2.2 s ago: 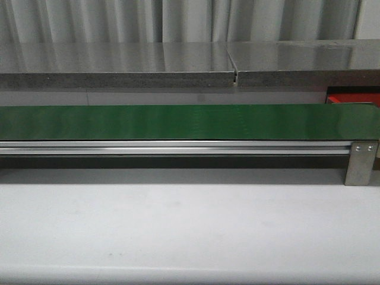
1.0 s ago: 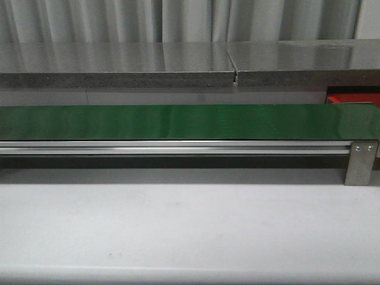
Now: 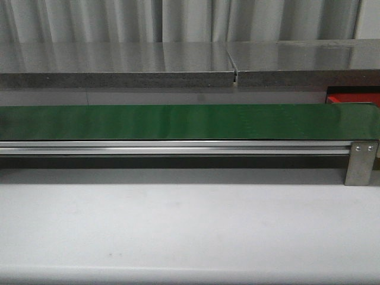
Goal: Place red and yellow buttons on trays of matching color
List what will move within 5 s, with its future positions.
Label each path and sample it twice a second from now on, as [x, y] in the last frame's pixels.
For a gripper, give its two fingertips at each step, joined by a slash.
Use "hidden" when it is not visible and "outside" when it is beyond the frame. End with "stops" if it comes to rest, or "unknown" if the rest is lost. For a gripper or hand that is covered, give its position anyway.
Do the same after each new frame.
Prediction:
red mushroom push button: hidden hidden hidden [3, 110] [9, 106] [15, 102] [25, 101] [36, 101] [49, 101] [60, 101] [69, 100]

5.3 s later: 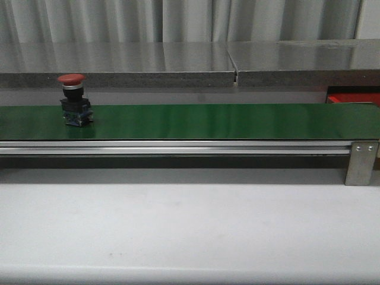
red mushroom push button: [75, 100] [87, 100] [98, 100] [109, 100] [121, 100] [133, 100] [145, 100] [158, 100] [170, 100] [181, 100] [192, 100]
yellow mushroom push button: hidden hidden hidden hidden [1, 109] [6, 105] [12, 101] [21, 100] [31, 99] [43, 99] [53, 99]
robot's right gripper: outside outside outside outside outside outside outside outside outside [333, 28]/[373, 22] [231, 62]/[258, 57]

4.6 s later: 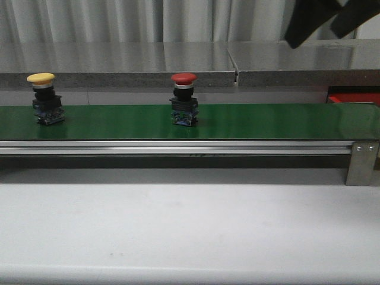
red mushroom push button: [184, 100] [195, 100] [206, 100] [218, 100] [249, 80] [275, 58] hidden hidden hidden hidden hidden
yellow mushroom push button: [46, 99] [56, 99] [67, 99] [79, 99] [90, 99] [101, 99] [112, 99] [124, 99] [136, 99] [147, 99] [159, 99]
robot's right gripper: [296, 35]/[331, 28] [223, 73]/[248, 67] [200, 93]/[223, 84] [200, 89]/[221, 80] [217, 88]/[229, 83] [332, 26]/[347, 23] outside outside outside [372, 53]/outside [272, 67]/[285, 58]

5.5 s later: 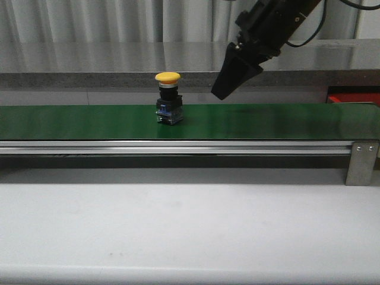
yellow mushroom push button: [169, 99] [180, 98] [191, 98] [203, 98] [215, 98] [236, 85] [313, 38] hidden hidden hidden hidden
robot's right gripper: [219, 91]/[228, 79] [211, 88]/[221, 77] [210, 89]/[219, 77] [206, 97]/[215, 85] [210, 95]/[216, 87] [219, 91]/[224, 85] [306, 21]/[312, 18] outside outside outside outside

